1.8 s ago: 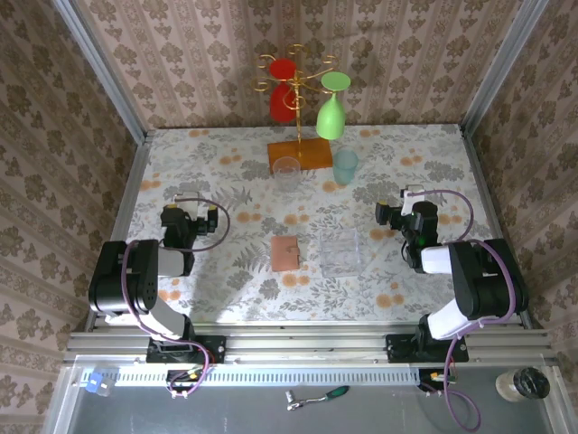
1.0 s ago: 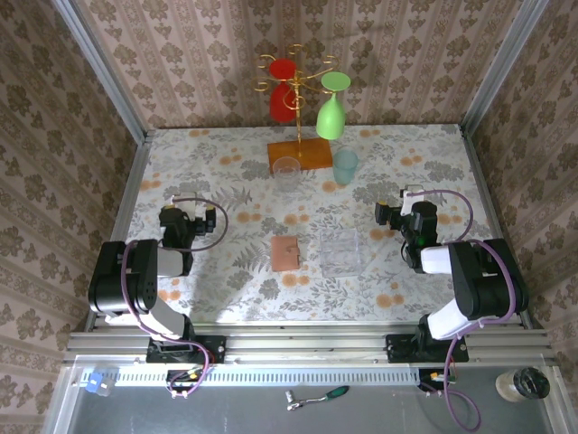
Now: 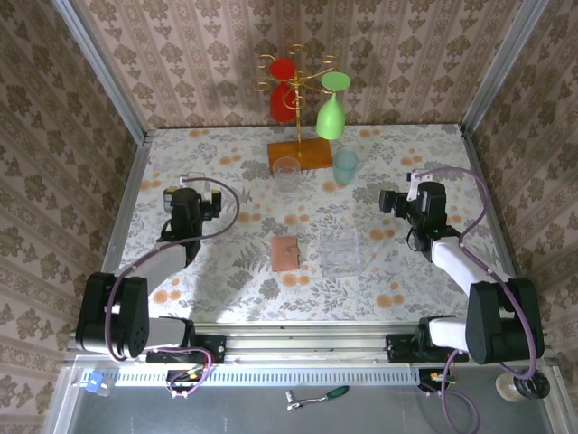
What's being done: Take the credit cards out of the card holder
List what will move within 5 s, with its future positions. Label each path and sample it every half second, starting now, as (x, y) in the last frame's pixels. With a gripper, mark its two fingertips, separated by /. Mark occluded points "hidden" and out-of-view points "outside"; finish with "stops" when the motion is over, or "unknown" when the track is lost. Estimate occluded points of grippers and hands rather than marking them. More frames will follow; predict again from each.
clear plastic tray: (340, 252) (340, 252) (340, 252) (340, 252) (340, 252) (340, 252) (339, 253) (339, 248) (322, 216) (316, 211) (316, 211)
robot's left gripper: (177, 190)/(211, 192) (197, 209)/(229, 208) (222, 237)/(251, 231) (234, 242)/(263, 236) (229, 240)/(258, 232) (226, 239)/(255, 231) (225, 240)/(254, 232) (223, 242)/(252, 234) (221, 245)/(250, 236) (223, 248)/(252, 239) (224, 249)/(252, 240)
robot's right gripper: (386, 191)/(417, 192) (372, 210)/(395, 213) (364, 240)/(379, 241) (360, 252)/(370, 253) (356, 258)/(365, 258) (354, 259)/(360, 259) (357, 259)/(359, 259) (357, 255)/(359, 255) (340, 223)/(340, 223) (332, 215)/(333, 215) (330, 215)/(335, 215)

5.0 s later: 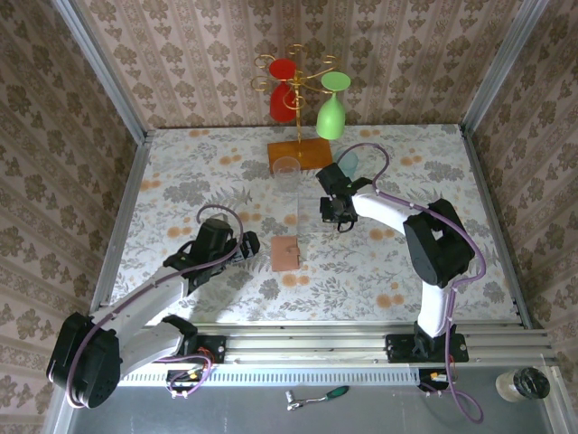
robot's left gripper: (224, 249)/(252, 240) (229, 248)/(258, 239) (244, 243)/(269, 237) (262, 237)/(279, 233) (268, 249)/(284, 244) (271, 256)/(285, 250) (279, 266)/(292, 261) (275, 260)/(288, 254) (251, 257)/(261, 251) (251, 259)/(261, 253) (247, 261)/(258, 254)
robot's right gripper: (330, 215)/(335, 215) (328, 212)/(337, 213) (326, 214)/(335, 215) (312, 247)/(321, 247) (293, 251)/(305, 253) (291, 258)/(301, 260) (298, 270)/(307, 272) (304, 273)/(314, 274) (293, 253)/(303, 251) (289, 251)/(298, 247) (288, 253)/(297, 248)

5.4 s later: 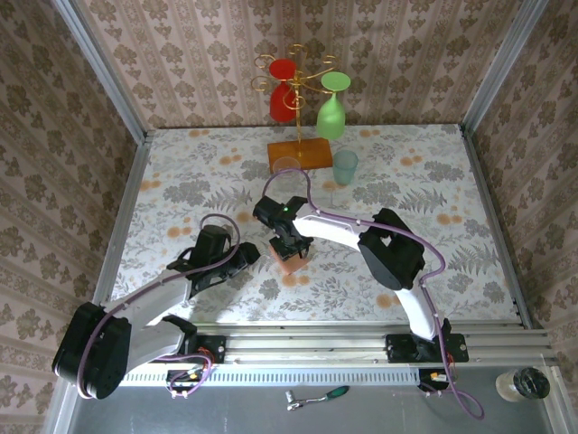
tan leather card holder: (289, 255) (289, 256) (290, 258) (295, 262) (297, 263) (298, 263) (298, 262) (298, 262) (298, 262) (303, 262) (307, 261)
robot's left gripper: (247, 260)/(257, 253) (247, 261)/(257, 254) (248, 261)/(258, 254) (253, 259)/(264, 251) (257, 256)/(268, 249) (258, 255)/(268, 248) (258, 255)/(269, 248) (260, 256)/(271, 249) (262, 257)/(273, 250) (264, 255)/(275, 248) (267, 253)/(279, 247)
robot's right gripper: (287, 255)/(297, 248) (291, 251)/(293, 250) (293, 255)/(294, 255) (310, 264)/(310, 264) (325, 261)/(326, 261) (321, 258)/(327, 257) (315, 258)/(322, 258) (313, 256)/(318, 256) (314, 260)/(318, 260) (319, 256)/(320, 256) (323, 255)/(324, 255)

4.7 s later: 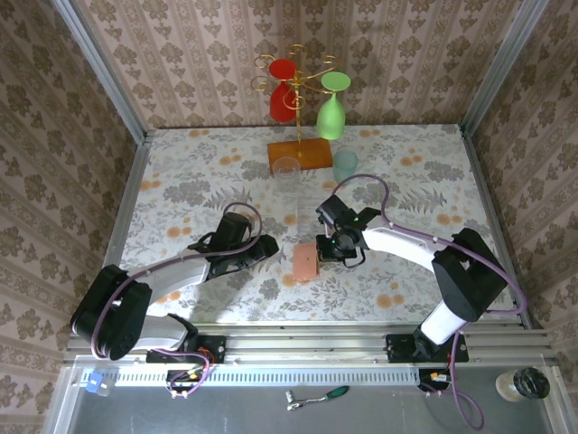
robot's left gripper: (265, 253)/(276, 247) (267, 252)/(278, 246) (263, 247)/(274, 242) (270, 249)/(277, 246) (278, 253)/(283, 252) (281, 257)/(283, 256) stops
robot's right gripper: (322, 257)/(324, 257) (317, 253)/(319, 253) (307, 251)/(309, 250) (326, 250)/(327, 250) (340, 261)/(342, 261) (339, 262)/(340, 262) (339, 265)/(341, 265) (340, 265)/(342, 265) (340, 265)/(347, 264) (348, 265)/(362, 264) (351, 264)/(364, 264)

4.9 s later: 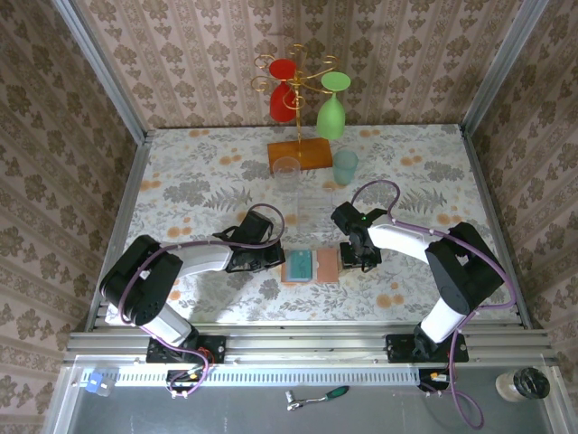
robot's left gripper: (282, 259)/(282, 259) (283, 260)/(283, 260) (282, 259)/(282, 259) (281, 253)/(282, 253) (290, 258)/(291, 258) (290, 258)/(291, 257) (292, 254)/(293, 254) (294, 256)/(294, 256) (293, 263)/(293, 263) (288, 261)/(288, 261) (287, 262)/(287, 262)
robot's right gripper: (351, 264)/(364, 264) (353, 264)/(364, 263) (354, 262)/(365, 262) (348, 248)/(360, 248) (329, 249)/(340, 250) (333, 262)/(341, 263) (334, 261)/(341, 262) (321, 254)/(328, 255) (313, 260)/(319, 261) (309, 261)/(316, 262) (306, 260)/(313, 262)

